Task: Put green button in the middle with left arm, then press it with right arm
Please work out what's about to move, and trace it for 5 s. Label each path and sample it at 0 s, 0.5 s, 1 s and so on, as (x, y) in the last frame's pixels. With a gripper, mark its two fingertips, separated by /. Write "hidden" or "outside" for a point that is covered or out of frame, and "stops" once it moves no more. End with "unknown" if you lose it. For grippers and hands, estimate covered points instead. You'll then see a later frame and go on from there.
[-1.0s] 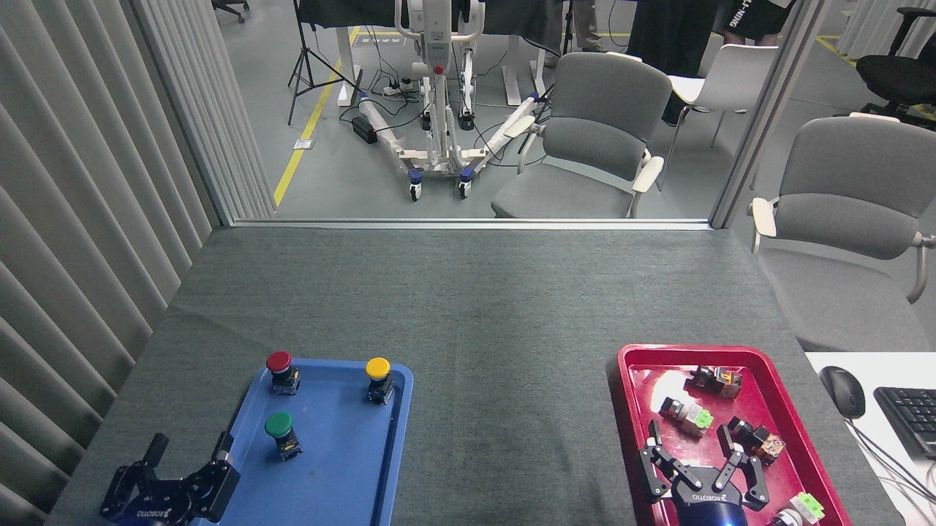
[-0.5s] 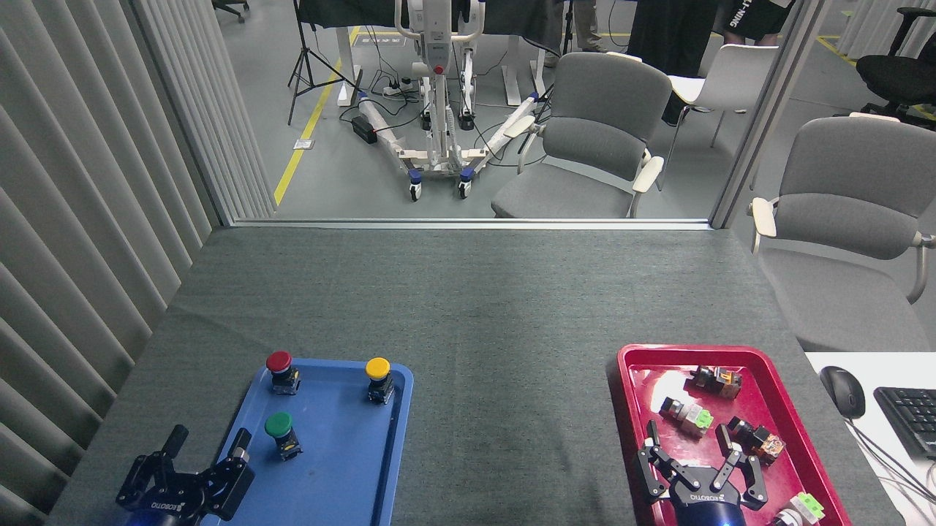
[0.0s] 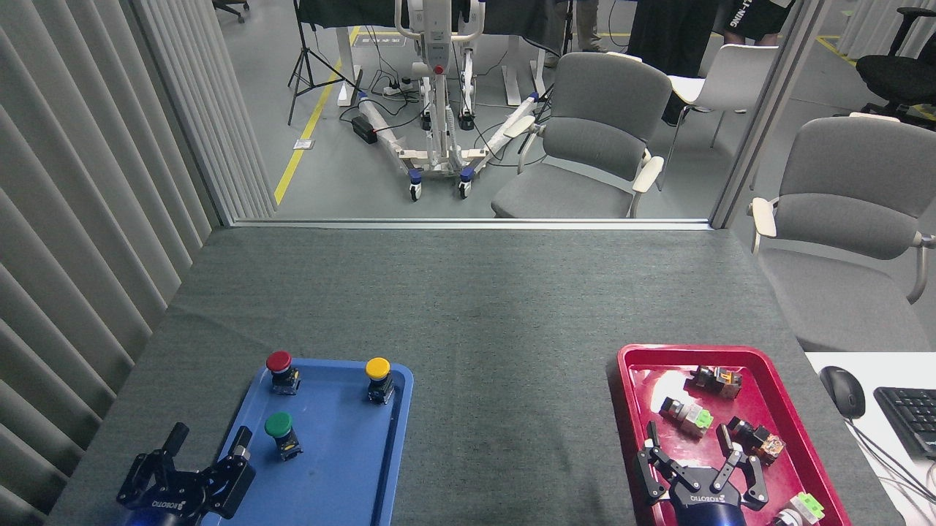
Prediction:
green push button: (282, 434) (282, 434) (282, 434) (282, 434) (282, 434) (282, 434) (283, 434) (298, 432) (391, 421) (484, 438) (515, 460)
robot's left gripper: (186, 420)/(244, 424) (181, 423)/(241, 423) (182, 425)/(242, 423) (180, 427)/(241, 421) (241, 447)/(304, 436) (254, 444)/(315, 432) (263, 429)/(308, 420) (294, 419)/(294, 419) (363, 391)/(363, 391) (513, 433)/(513, 433) (502, 433)/(544, 458)

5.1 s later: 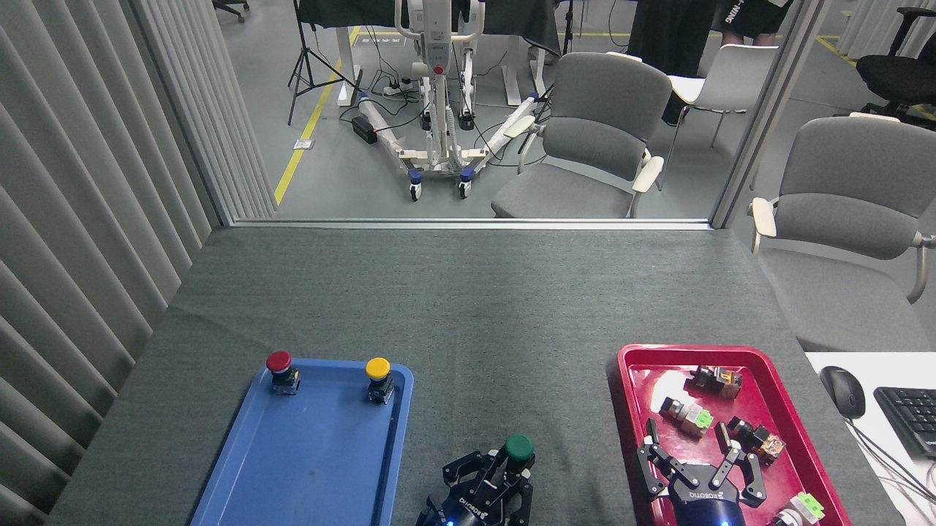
robot's left gripper: (495, 435)/(545, 465) (492, 439)/(543, 470) (314, 416)/(378, 428) (237, 429)/(302, 431) (242, 413)/(302, 409) stops
robot's right gripper: (716, 423)/(652, 420) (714, 423)/(651, 420) (684, 418)/(622, 418) (592, 411)/(560, 419) (526, 411)/(518, 415) (514, 427)/(506, 431) (514, 435)/(505, 438) (521, 391)/(500, 398) (634, 383)/(576, 388) (682, 406)/(622, 406) (705, 422)/(642, 421)

